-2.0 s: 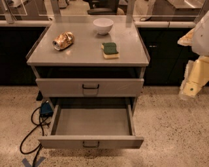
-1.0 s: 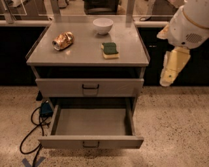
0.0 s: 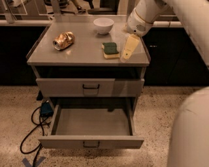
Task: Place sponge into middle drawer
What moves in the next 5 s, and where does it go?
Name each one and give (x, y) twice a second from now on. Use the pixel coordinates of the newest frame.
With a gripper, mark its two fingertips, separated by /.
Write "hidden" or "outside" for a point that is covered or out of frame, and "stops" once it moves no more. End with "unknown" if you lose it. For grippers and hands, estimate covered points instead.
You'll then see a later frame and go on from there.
robot gripper: (123, 60)/(123, 30) (113, 57)/(113, 29) (104, 55)/(105, 29) (108, 57)/(110, 31) (115, 59)/(117, 34) (114, 60)/(116, 35) (113, 60)/(115, 37) (112, 60)/(115, 37) (112, 59)/(113, 39) (111, 58)/(111, 42) (111, 57)/(111, 42)

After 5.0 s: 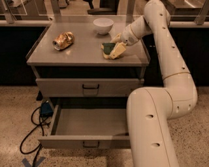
green and yellow sponge: (109, 51) (118, 46) (136, 30) (147, 11) (148, 15) (144, 31) (141, 47) (137, 75) (134, 89) (133, 88) (132, 89)
robot gripper: (111, 57)/(111, 42) (119, 54)/(120, 37) (137, 41)/(140, 19) (146, 23)/(150, 5) (147, 29)/(151, 8) (145, 45)/(148, 20) (143, 62)/(145, 31) (138, 89)/(140, 61) (134, 103)/(138, 77) (133, 102)/(137, 77) (132, 101)/(135, 79)

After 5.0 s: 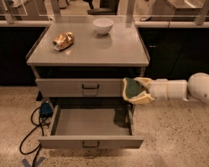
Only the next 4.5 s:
green and yellow sponge: (132, 89) (125, 96) (122, 101) (120, 104) (117, 112) (116, 113) (114, 115) stops
robot gripper: (132, 101)/(135, 79) (125, 106)/(128, 87) (122, 110)/(125, 93) (121, 113)/(123, 97) (117, 119)/(120, 105) (116, 121)/(119, 107) (114, 123)/(117, 109) stops

